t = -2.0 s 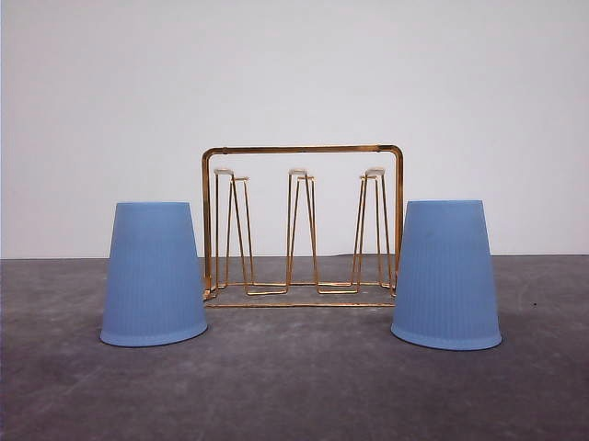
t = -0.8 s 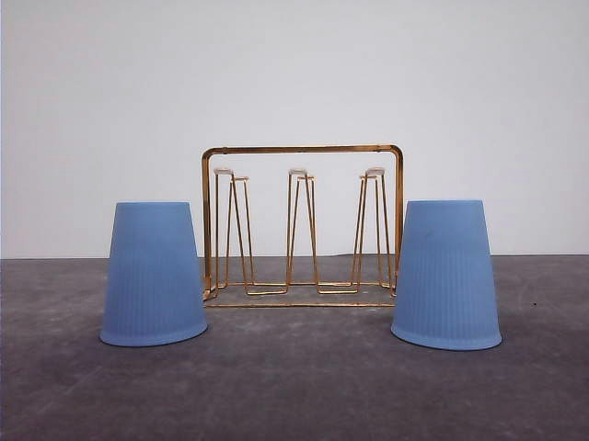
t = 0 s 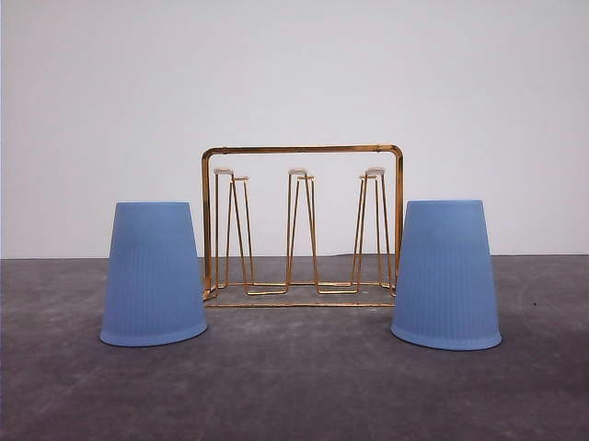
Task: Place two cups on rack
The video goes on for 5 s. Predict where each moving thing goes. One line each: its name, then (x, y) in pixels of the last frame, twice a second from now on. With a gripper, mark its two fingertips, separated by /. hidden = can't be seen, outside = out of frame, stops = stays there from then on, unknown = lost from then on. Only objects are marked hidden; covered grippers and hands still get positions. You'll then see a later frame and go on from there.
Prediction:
blue ribbed cup: (154, 274) (154, 274) (154, 273) (154, 271) (143, 205) (175, 86) (210, 148) (219, 218) stops
robot's left gripper: outside/(1, 35) (120, 126)/(154, 109) (165, 244)/(200, 240) (172, 250)/(194, 248) (166, 144)/(190, 132) (201, 66)/(226, 57) (229, 203)/(257, 199) (205, 182)/(234, 174) (121, 167)/(155, 151) (7, 206)/(52, 185) (6, 204)/(51, 182)
robot's right gripper: outside outside outside outside outside outside outside outside outside (507, 129)/(545, 149) (399, 227)/(444, 239)

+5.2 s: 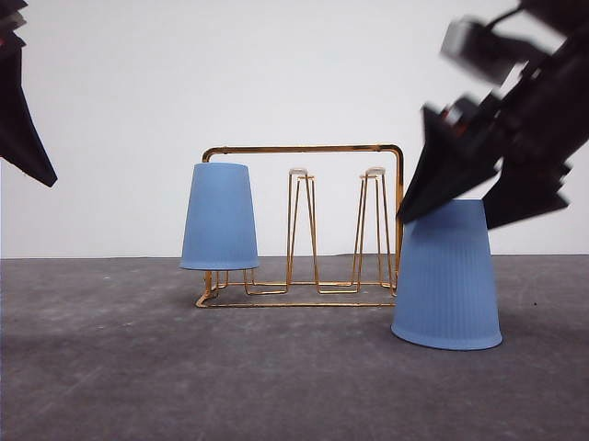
blue ribbed cup: (446, 276) (438, 218) (423, 107) (404, 111) (380, 199) (377, 217) stops
robot's left gripper: (6, 204)/(51, 182) (4, 206)/(49, 184) (5, 205)/(51, 183) (12, 199)/(56, 177) (13, 198)/(57, 176) (8, 202)/(53, 180) (2, 207)/(48, 185) (29, 195)/(34, 193) (47, 180)/(47, 180) outside outside
robot's right gripper: (402, 216)/(447, 230) (428, 244)/(453, 253) (405, 74)/(429, 86) (356, 109)/(378, 117) (337, 210)/(378, 220) (380, 119)/(421, 138) (434, 111)/(477, 137) (509, 208)/(516, 211) (514, 207)/(516, 208) stops

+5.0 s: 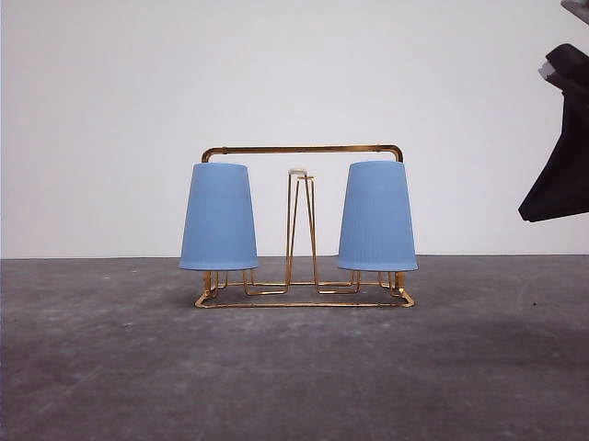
robot's right gripper: (514, 207)/(516, 208) (514, 207)/(516, 208) (543, 200)/(544, 200) outside outside stops

